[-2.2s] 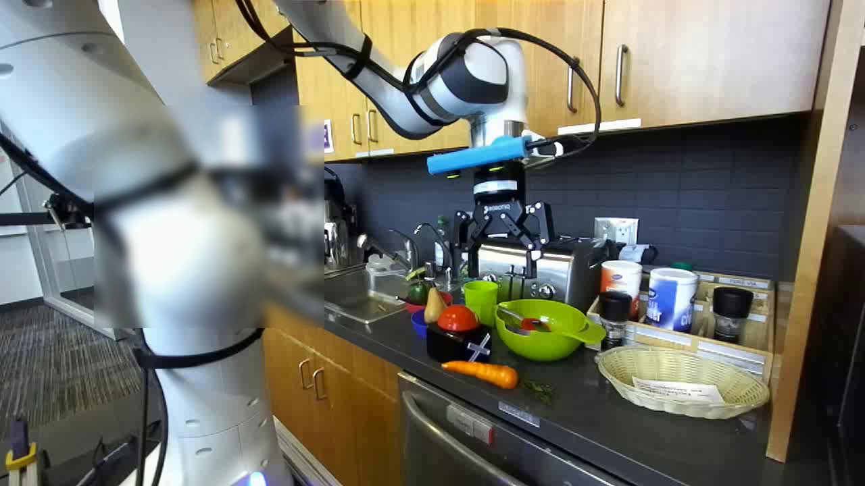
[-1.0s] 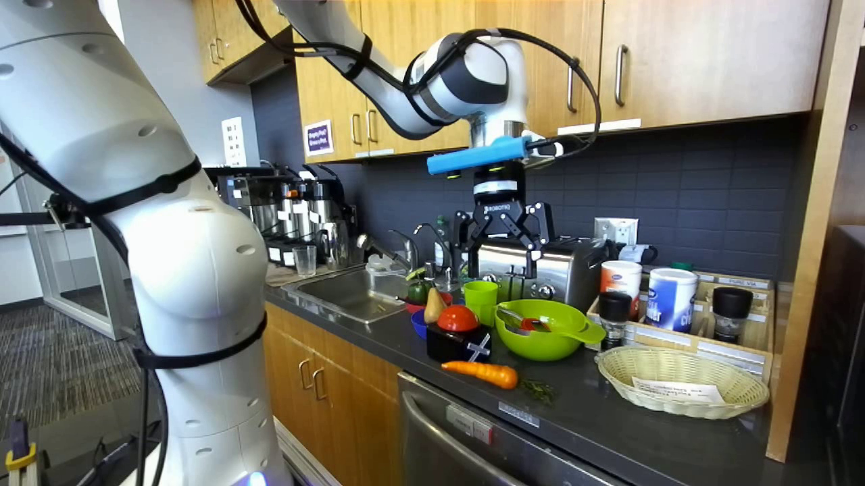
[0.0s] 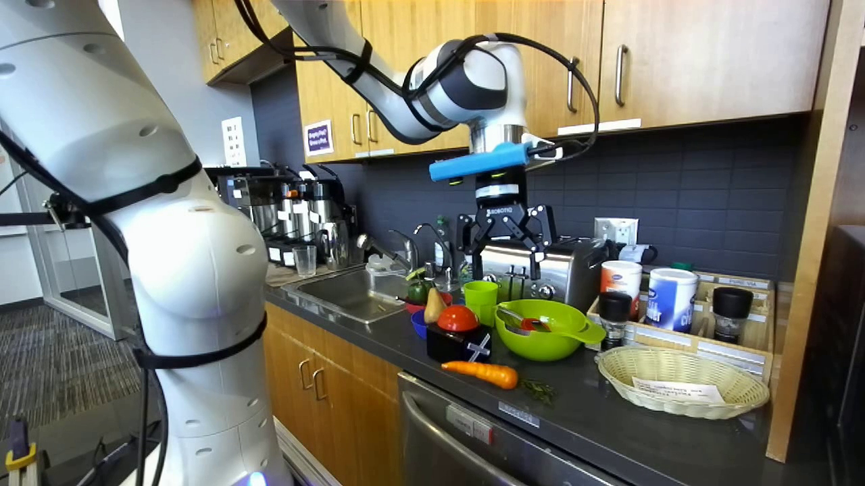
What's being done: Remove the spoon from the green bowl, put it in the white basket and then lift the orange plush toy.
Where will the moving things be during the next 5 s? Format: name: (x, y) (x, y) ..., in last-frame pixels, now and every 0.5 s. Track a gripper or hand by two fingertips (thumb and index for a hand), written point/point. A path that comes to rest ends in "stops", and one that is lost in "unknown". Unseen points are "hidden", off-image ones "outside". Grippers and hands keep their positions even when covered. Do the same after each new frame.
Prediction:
gripper: (535, 279)/(481, 279) (546, 280)/(494, 281) (546, 287)/(496, 281) (521, 295)/(476, 283) (517, 300)/(473, 289) (529, 304)/(484, 294) (552, 308)/(506, 298) (569, 323)/(520, 315) (588, 334)/(535, 334) (583, 327)/(533, 331) (566, 329)/(518, 334)

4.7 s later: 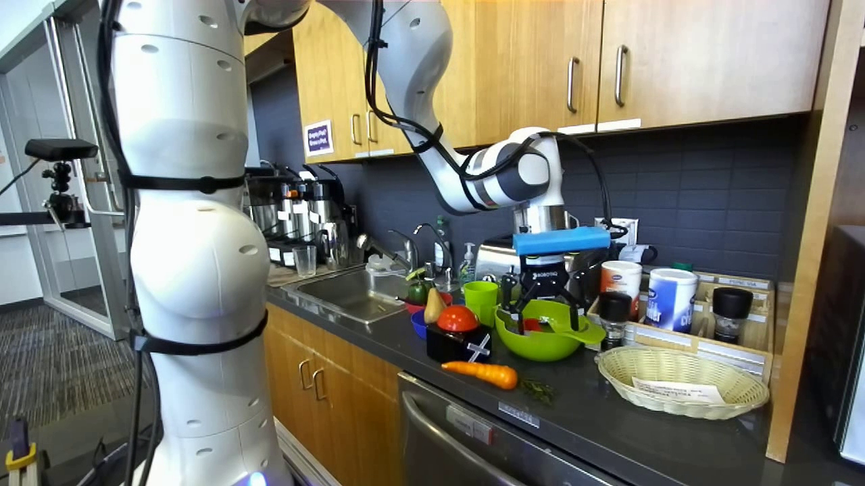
black spoon with grey handle: (522, 320) (522, 320) (523, 322) (524, 322) (524, 318) (524, 314) (531, 307) (543, 298) (574, 293) (573, 293) (577, 277)
gripper: (574, 329)/(524, 333) (562, 327)/(515, 332) (553, 328)/(515, 333) (541, 334)/(529, 335) (540, 329)/(538, 330) (537, 321)/(535, 321) (529, 309)/(527, 309) (553, 295)/(551, 296) (591, 290)/(588, 291) (590, 291)/(588, 291) (593, 273)/(591, 274)

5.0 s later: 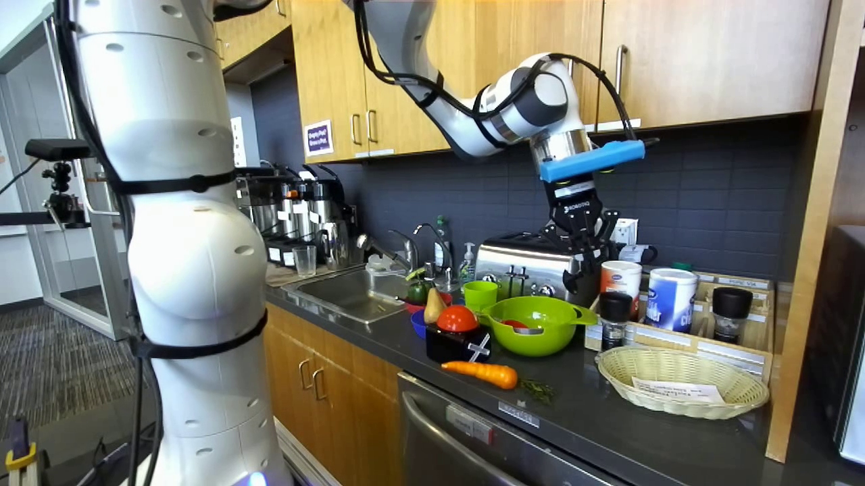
black spoon with grey handle: (577, 277) (592, 270) (609, 271) (622, 285) (625, 302) (628, 314) (631, 327) (639, 338) (648, 347) (646, 377) (645, 389)
gripper: (593, 273)/(591, 274) (603, 261)/(600, 261) (618, 264)/(615, 264) (620, 275)/(617, 276) (604, 290)/(601, 290) (598, 313)/(595, 313) (605, 318)/(602, 318) (621, 324)/(617, 324) (632, 332)/(629, 333) (649, 337)/(627, 340) (667, 330)/(611, 340)

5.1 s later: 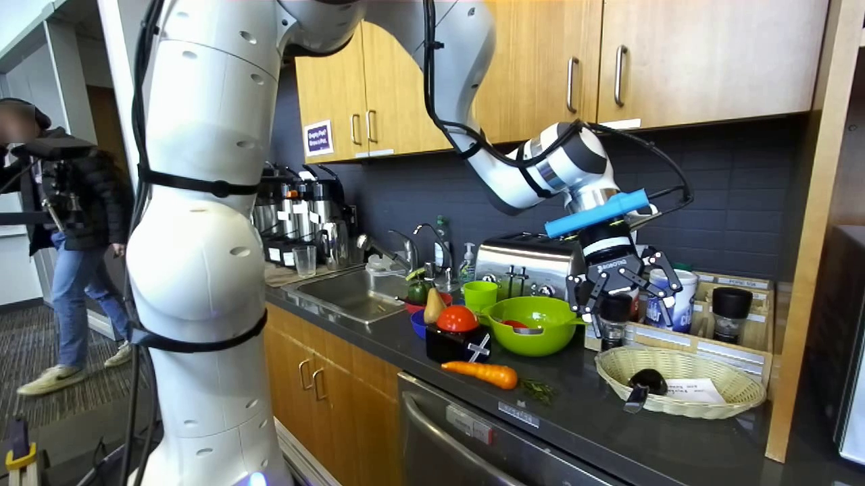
gripper: (669, 326)/(606, 337) (635, 305)/(576, 314) (591, 298)/(538, 300) (548, 295)/(500, 296) (530, 295)/(484, 297) (524, 293)/(480, 296) (502, 291)/(483, 294) (475, 295)/(475, 295) (465, 292)/(465, 293) (452, 295)/(451, 295) (450, 297)/(449, 297)

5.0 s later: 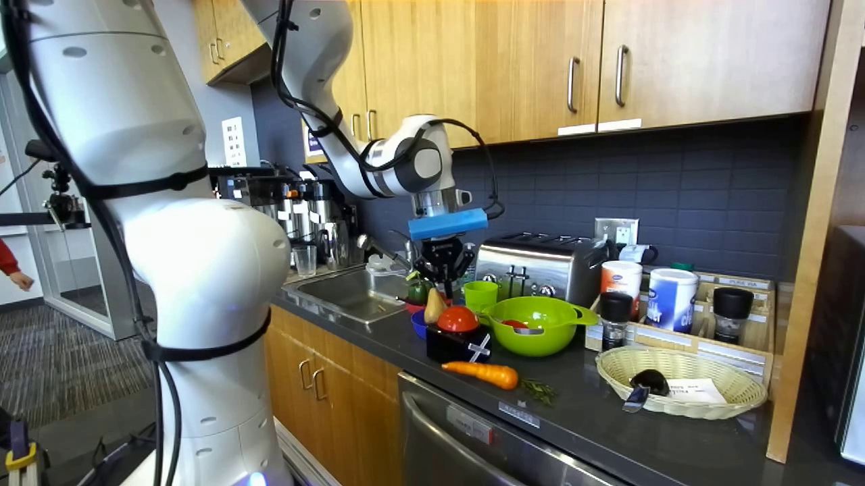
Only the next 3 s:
human hand on the left: outside outside (84, 320)/(76, 325) outside (329, 269)/(326, 276) (351, 266)/(348, 274) (353, 264)/(350, 272)
human hand on the right: (28, 289)/(32, 283) (91, 286)/(97, 282) outside (356, 209)/(370, 208) (396, 229)/(408, 226) stops

